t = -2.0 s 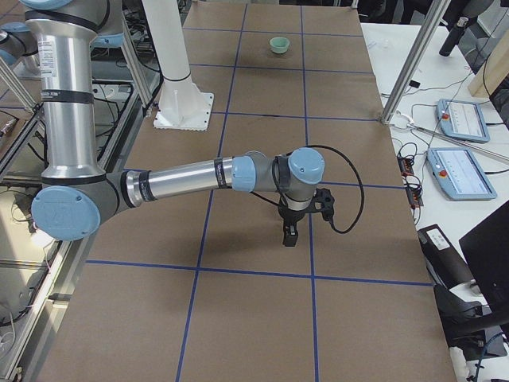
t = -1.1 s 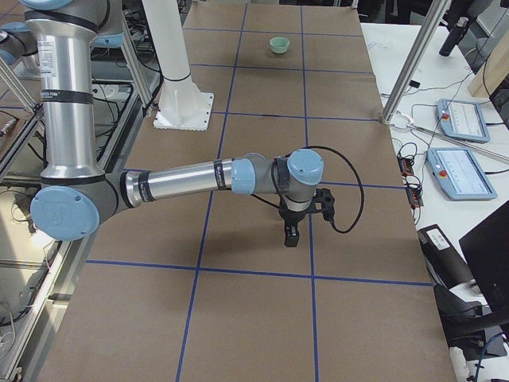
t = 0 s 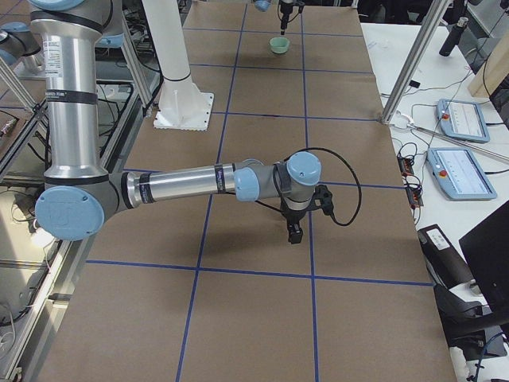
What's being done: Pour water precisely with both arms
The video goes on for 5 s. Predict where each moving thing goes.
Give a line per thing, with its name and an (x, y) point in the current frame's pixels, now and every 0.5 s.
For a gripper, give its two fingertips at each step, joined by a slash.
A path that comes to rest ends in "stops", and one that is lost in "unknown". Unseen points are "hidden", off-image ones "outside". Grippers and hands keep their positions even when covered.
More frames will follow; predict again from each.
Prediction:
green bowl: (279, 45) (280, 46) (280, 47) (282, 50) (285, 61) (276, 85) (266, 109) stops
robot's left gripper: (286, 29)/(284, 35) (283, 35)/(281, 40) (282, 40)/(281, 41) (284, 42)/(284, 42) (286, 56)/(286, 56) (273, 90)/(273, 90) (266, 103)/(266, 103) (265, 104)/(265, 105) (266, 104)/(266, 104) (266, 104)/(267, 104) (268, 99)/(269, 104)

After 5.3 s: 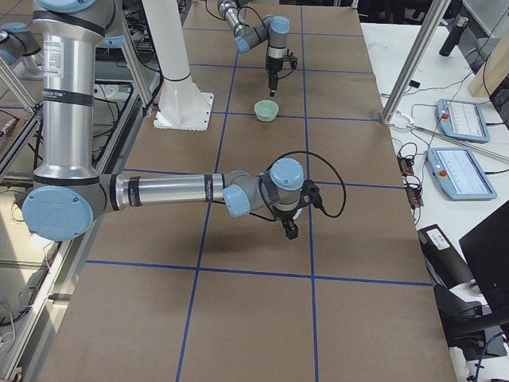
robot's right gripper: (279, 212)/(289, 234) (272, 205)/(282, 227) (265, 199)/(275, 220) (268, 203)/(279, 221) (274, 207)/(286, 224) (278, 207)/(290, 222) (282, 203)/(294, 218) (284, 202)/(296, 217) (285, 201)/(297, 216) (288, 200)/(299, 216) (289, 199)/(300, 215)

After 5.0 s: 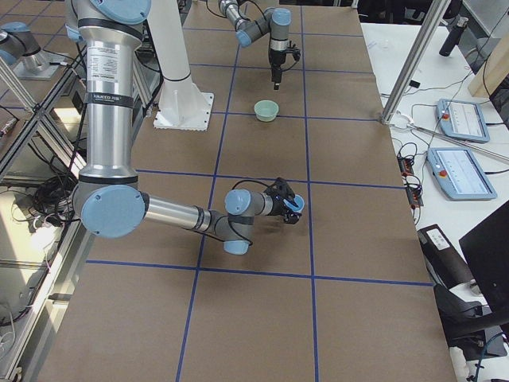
light blue cup: (293, 207) (293, 207) (295, 200) (298, 185) (299, 155) (281, 126) (269, 117) (257, 113) (251, 111) (251, 108) (253, 106)
robot's left gripper: (275, 83)/(277, 91) (274, 83)/(276, 91) (275, 82)/(276, 90) (278, 79)/(280, 87) (286, 66)/(288, 73) (294, 55)/(295, 62) (297, 49)/(297, 57) stops
robot's right gripper: (289, 199)/(300, 215) (289, 199)/(300, 215) (291, 199)/(300, 212) (296, 181)/(305, 193) (299, 150)/(307, 161) (279, 122)/(287, 130) (262, 107)/(269, 113) (251, 108)/(258, 114) (250, 109)/(257, 114) (250, 108)/(257, 113) (252, 105)/(260, 109)

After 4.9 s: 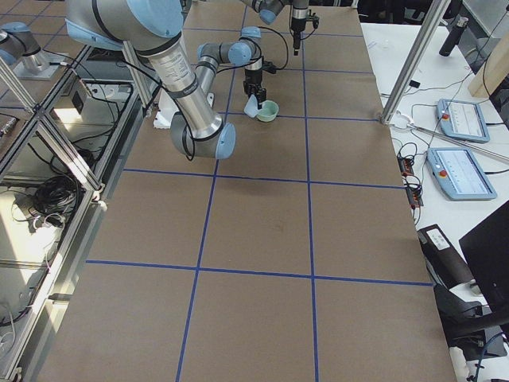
light blue cup: (252, 106) (255, 106) (256, 106) (257, 105) (258, 103) (258, 100) (260, 100) (262, 100) (266, 105) (273, 117) (278, 138)
robot's right gripper: (252, 105)/(260, 110) (254, 106)/(263, 109) (255, 107)/(264, 110) (255, 106)/(264, 110) (256, 102)/(265, 105) (256, 101)/(266, 104) (257, 100)/(266, 103) (259, 97)/(267, 102) (266, 96)/(273, 103) (271, 104)/(277, 113) (280, 133)/(285, 143)

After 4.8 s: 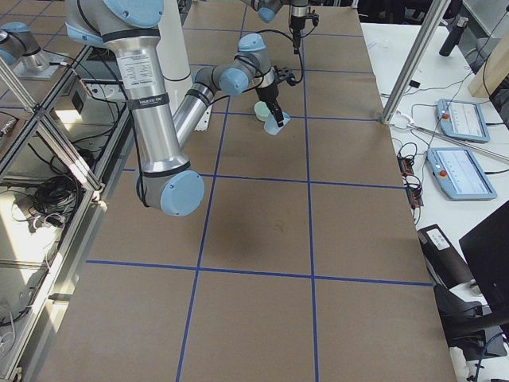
light blue cup: (277, 123) (280, 155) (283, 185) (289, 194) (295, 203) (298, 209) (298, 211) (297, 212) stops
robot's right gripper: (275, 118)/(281, 127) (281, 148)/(287, 159) (280, 181)/(287, 195) (284, 203)/(291, 217) (294, 200)/(301, 214) (296, 203)/(303, 216) (296, 204)/(303, 217) (295, 205)/(302, 219) (293, 204)/(302, 222) (289, 203)/(298, 221) (280, 207)/(290, 226)

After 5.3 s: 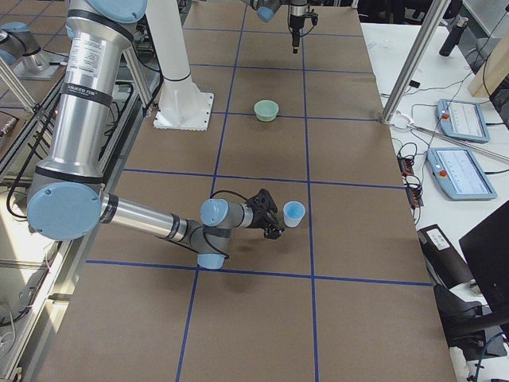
green bowl: (266, 111) (266, 111) (266, 111) (266, 111) (266, 111) (266, 111) (268, 108) (273, 101) (278, 93) (281, 70) (282, 51)
robot's left gripper: (295, 47)/(296, 54) (295, 48)/(296, 55) (287, 61)/(289, 69) (272, 81)/(272, 89) (267, 94)/(266, 103) (267, 99)/(266, 105) (267, 102)/(267, 106) (267, 105)/(267, 105) (277, 91)/(277, 91) (285, 65)/(285, 65) (284, 43)/(284, 44)
robot's right gripper: (274, 210)/(284, 230) (275, 218)/(284, 240) (293, 225)/(301, 249) (309, 230)/(319, 254) (325, 230)/(337, 254) (327, 233)/(341, 257) (326, 233)/(339, 258) (325, 233)/(338, 257) (327, 229)/(340, 254) (332, 223)/(344, 248) (334, 219)/(346, 244)

